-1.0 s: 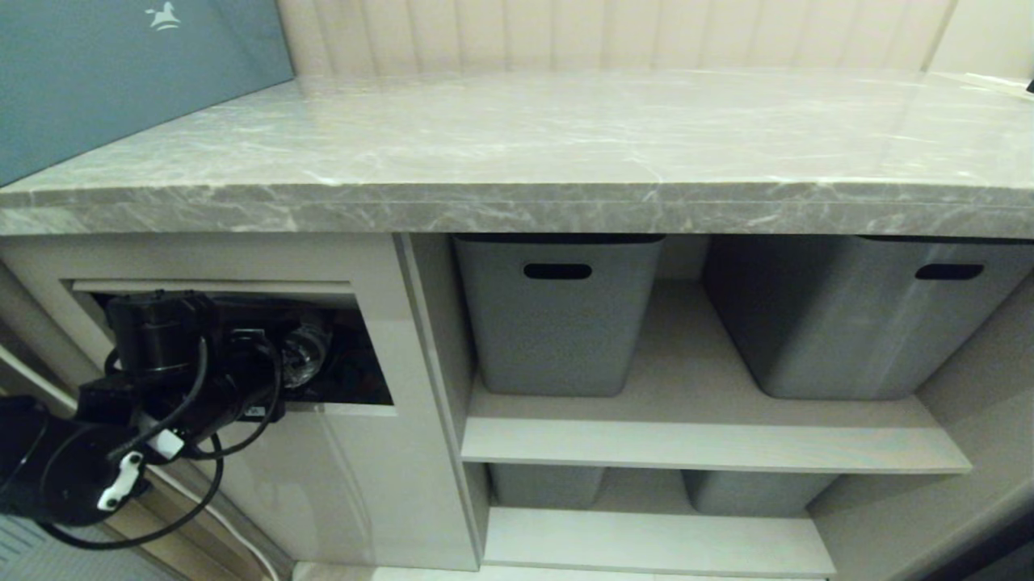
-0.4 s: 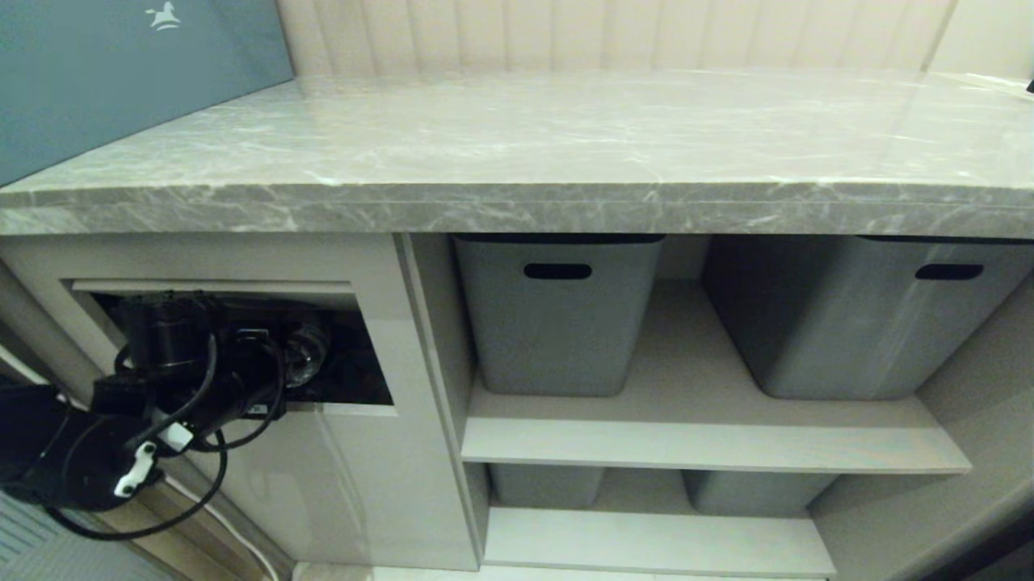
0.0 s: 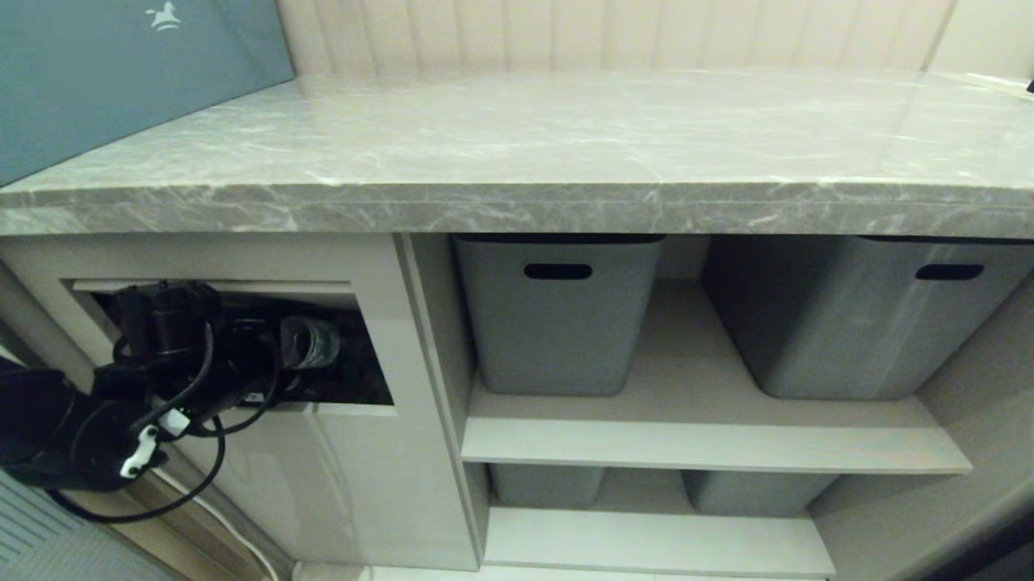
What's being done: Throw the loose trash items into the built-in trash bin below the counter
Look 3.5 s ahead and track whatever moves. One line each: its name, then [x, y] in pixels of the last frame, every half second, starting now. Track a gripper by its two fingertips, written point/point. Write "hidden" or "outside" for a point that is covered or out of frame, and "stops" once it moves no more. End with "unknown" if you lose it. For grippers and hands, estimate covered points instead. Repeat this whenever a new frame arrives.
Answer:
clear plastic bottle: [313, 342] [351, 371] [355, 373] [355, 373] [355, 373] hidden hidden hidden
trash bin flap with blue label: [262, 284] [261, 285] [255, 295] [250, 313] [244, 331] [239, 343] stops
robot's left gripper: [292, 366]/[293, 306] [293, 369]/[294, 303] [275, 376]/[275, 305] [194, 393]/[187, 304] [48, 538]/[47, 424] outside outside outside

